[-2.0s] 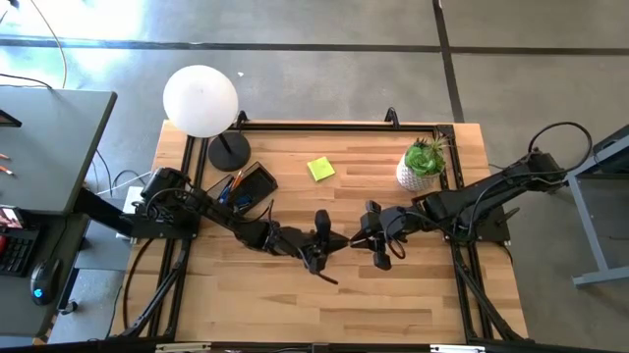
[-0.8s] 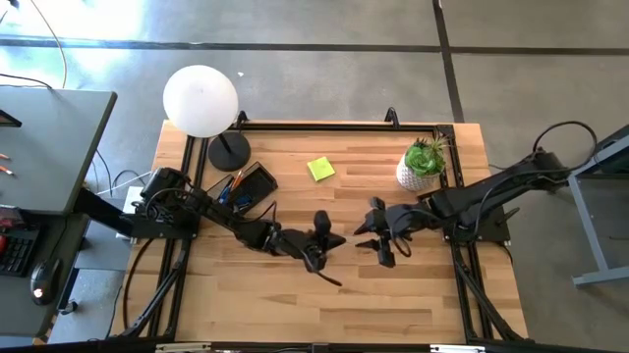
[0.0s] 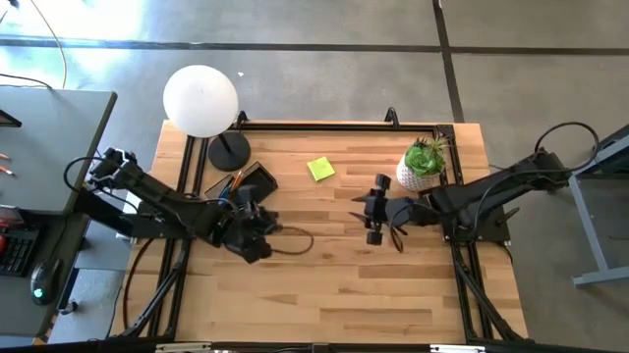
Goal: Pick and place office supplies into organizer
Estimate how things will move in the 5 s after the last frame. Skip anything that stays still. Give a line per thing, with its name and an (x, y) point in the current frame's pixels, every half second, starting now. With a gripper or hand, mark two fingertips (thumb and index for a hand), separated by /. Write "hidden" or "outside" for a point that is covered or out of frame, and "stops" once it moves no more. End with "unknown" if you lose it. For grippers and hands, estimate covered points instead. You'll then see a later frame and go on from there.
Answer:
robot's left gripper: (279, 216)/(279, 216) (251, 199)/(251, 199) (240, 200)/(240, 200) (239, 201)/(239, 201) (238, 199)/(239, 201) (235, 195)/(239, 200) (270, 195)/(272, 199) (287, 204)/(287, 204) (292, 217)/(292, 218) (292, 226)/(292, 226) (292, 226)/(292, 226)
robot's right gripper: (350, 212)/(352, 201) (336, 209)/(337, 198) (333, 207)/(334, 196) (331, 201)/(331, 190) (329, 199)/(329, 188) (329, 196)/(330, 185) (326, 180)/(328, 171) (329, 146)/(333, 139) (321, 156)/(324, 150) (325, 162)/(327, 157) (322, 162)/(323, 158)

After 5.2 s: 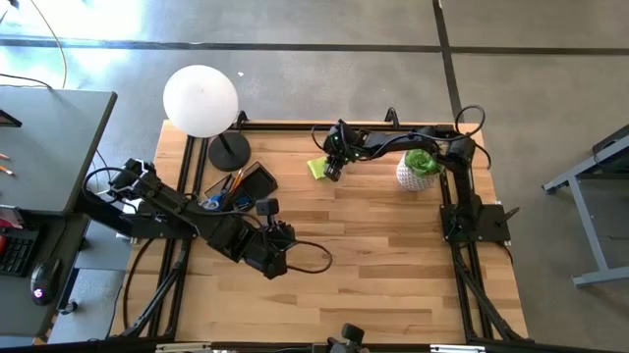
yellow-green sticky note pad: (320, 168) (320, 176) (319, 187) (320, 188) (320, 188) (319, 187) stops
robot's left gripper: (291, 230)/(291, 230) (291, 230)/(291, 231) (290, 231)/(290, 231) (288, 232)/(288, 232) (287, 233)/(288, 233) (288, 233)/(288, 233) (288, 233)/(288, 233) (286, 232)/(286, 232) (309, 248)/(309, 248) (312, 224)/(312, 224) (308, 197)/(308, 197)
robot's right gripper: (326, 163)/(327, 160) (324, 163)/(325, 162) (321, 165)/(321, 165) (328, 179)/(329, 177) (333, 191)/(335, 185) (330, 197)/(332, 192) (326, 193)/(326, 193) (320, 206)/(320, 206) (308, 186)/(308, 186) (327, 182)/(327, 182) (329, 196)/(327, 194)

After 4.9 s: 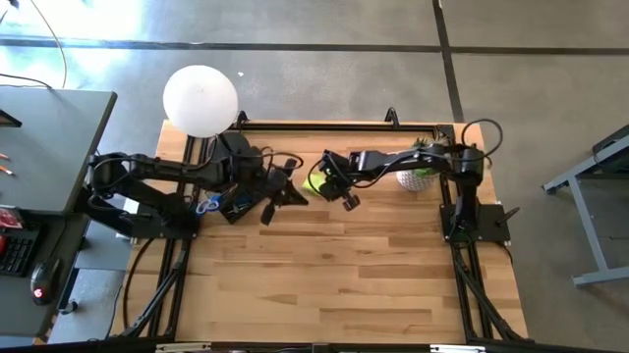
yellow-green sticky note pad: (316, 183) (316, 184) (316, 186) (315, 186) (308, 190) (303, 202) (303, 201) (300, 201) (285, 190) (268, 181) (255, 179)
robot's left gripper: (308, 203)/(308, 203) (306, 200)/(306, 200) (304, 203)/(304, 203) (305, 202)/(305, 202) (295, 203)/(294, 203) (264, 183)/(264, 183) (273, 183)/(273, 183) (273, 184)/(273, 184) (272, 185)/(272, 185) (254, 182)/(254, 183) (252, 186)/(251, 186)
robot's right gripper: (328, 192)/(328, 191) (323, 193)/(319, 188) (323, 196)/(319, 191) (323, 195)/(323, 194) (313, 182)/(313, 182) (304, 186)/(304, 186) (313, 212)/(307, 208) (311, 210)/(310, 209) (293, 196)/(293, 196) (270, 184)/(270, 184) (258, 183)/(258, 183)

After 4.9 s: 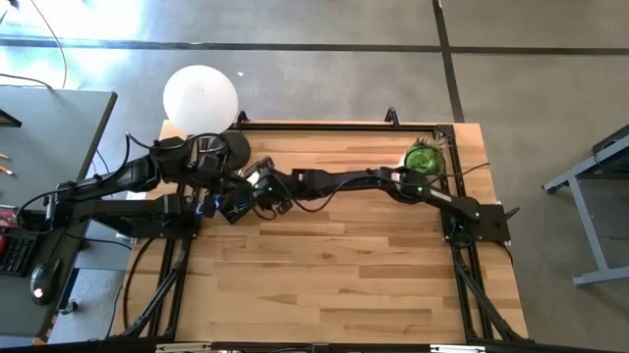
robot's right gripper: (261, 185)/(261, 185) (261, 182)/(261, 182) (259, 186)/(258, 182) (267, 199)/(265, 194) (270, 210)/(268, 206) (265, 196)/(264, 191) (265, 196)/(264, 191) (261, 200)/(260, 195) (263, 200)/(262, 195) (282, 190)/(282, 189) (287, 200)/(287, 199)

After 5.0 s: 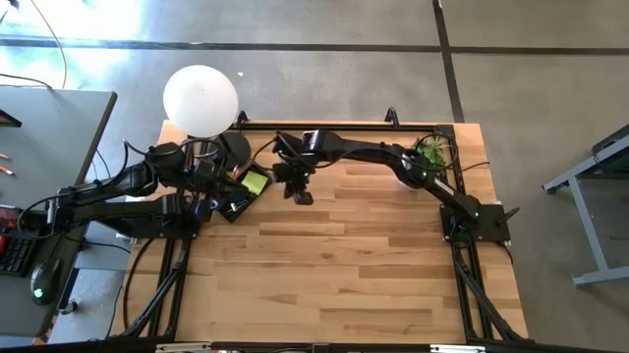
robot's left gripper: (248, 190)/(248, 190) (241, 186)/(241, 186) (237, 196)/(237, 196) (237, 202)/(237, 202) (234, 201)/(234, 201) (239, 205)/(239, 205) (240, 206)/(240, 206) (247, 209)/(247, 209) stops
robot's right gripper: (287, 200)/(287, 199) (287, 174)/(287, 174) (299, 157)/(299, 157) (339, 158)/(339, 158) (377, 176)/(377, 176) (387, 188)/(387, 188) stops

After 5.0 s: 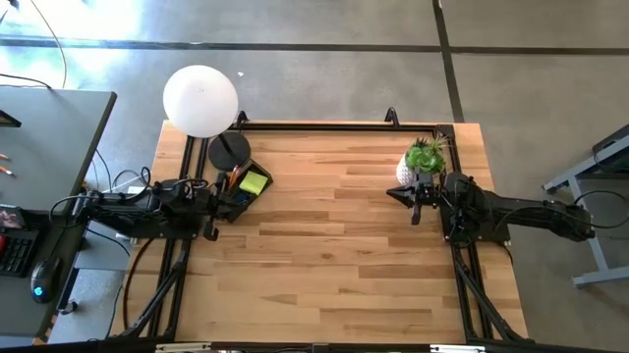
human hand: outside outside outside outside outside outside outside outside outside (3, 315)/(20, 289) (3, 298)/(25, 265)

